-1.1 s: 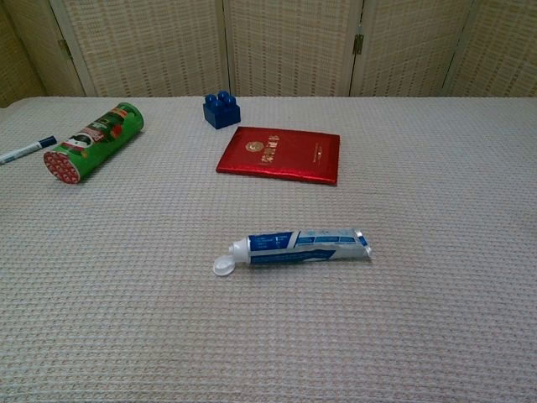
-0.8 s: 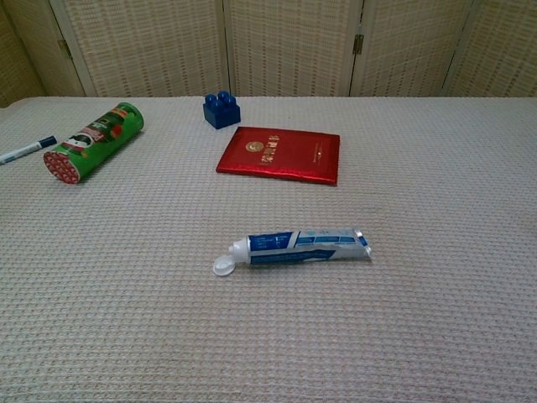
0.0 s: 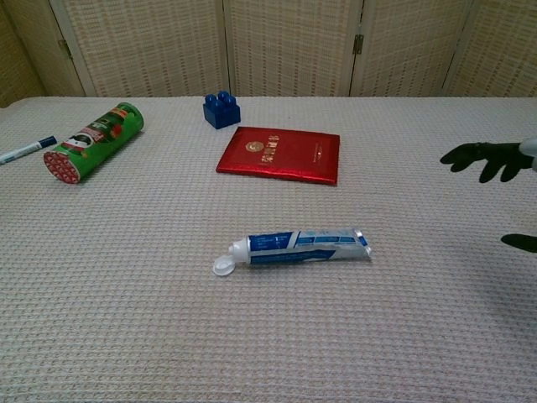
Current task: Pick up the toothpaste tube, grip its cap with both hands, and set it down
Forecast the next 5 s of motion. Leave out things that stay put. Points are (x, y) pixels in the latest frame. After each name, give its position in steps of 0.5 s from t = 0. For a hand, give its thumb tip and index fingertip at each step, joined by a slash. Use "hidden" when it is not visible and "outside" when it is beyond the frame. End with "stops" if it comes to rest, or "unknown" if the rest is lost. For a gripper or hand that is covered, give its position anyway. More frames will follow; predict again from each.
blue and white toothpaste tube: (294, 249) (294, 249) (294, 249) (292, 246) (269, 218) (241, 173) (207, 184) (190, 207) (190, 214) (195, 236) (190, 215)
left robot hand: outside outside outside outside outside (11, 146)/(20, 24) (69, 156)/(91, 15) (110, 168)/(135, 23) (121, 171)/(149, 23) (121, 161)/(149, 6) (80, 122)/(127, 11)
right robot hand: (502, 239)/(441, 160) (357, 253)/(305, 196) (310, 257)/(279, 227) (296, 255)/(281, 231) (275, 228)/(267, 201) (248, 189)/(250, 158) (215, 201)/(220, 169) (198, 224)/(201, 190) (198, 235)/(201, 199) (199, 253)/(199, 216) (196, 236)/(199, 200)

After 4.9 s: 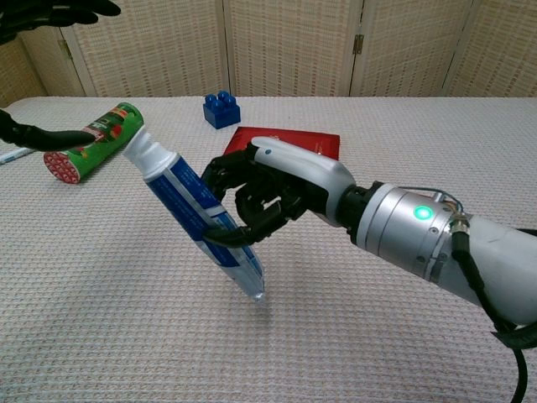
blue and white toothpaste tube: (199, 214) (156, 219) (137, 205) (134, 205) (134, 210) (136, 213) (172, 222) (232, 240) (250, 261) stops
left robot hand: (95, 138)/(120, 10) (21, 60)/(156, 17) (117, 49)/(201, 44) (136, 71)/(208, 61) (151, 102)/(213, 84) (156, 117)/(216, 96) (116, 96)/(176, 76) (81, 85)/(139, 66) (63, 95)/(110, 68) (41, 112)/(60, 54) outside
right robot hand: (204, 235)/(206, 199) (164, 240)/(169, 205) (144, 229)/(151, 193) (139, 226)/(146, 192) (136, 227)/(142, 192) (137, 227)/(141, 191) (175, 235)/(174, 202) (235, 250)/(225, 221) (267, 244)/(231, 194) (355, 147)/(323, 115) (535, 105)/(530, 53)

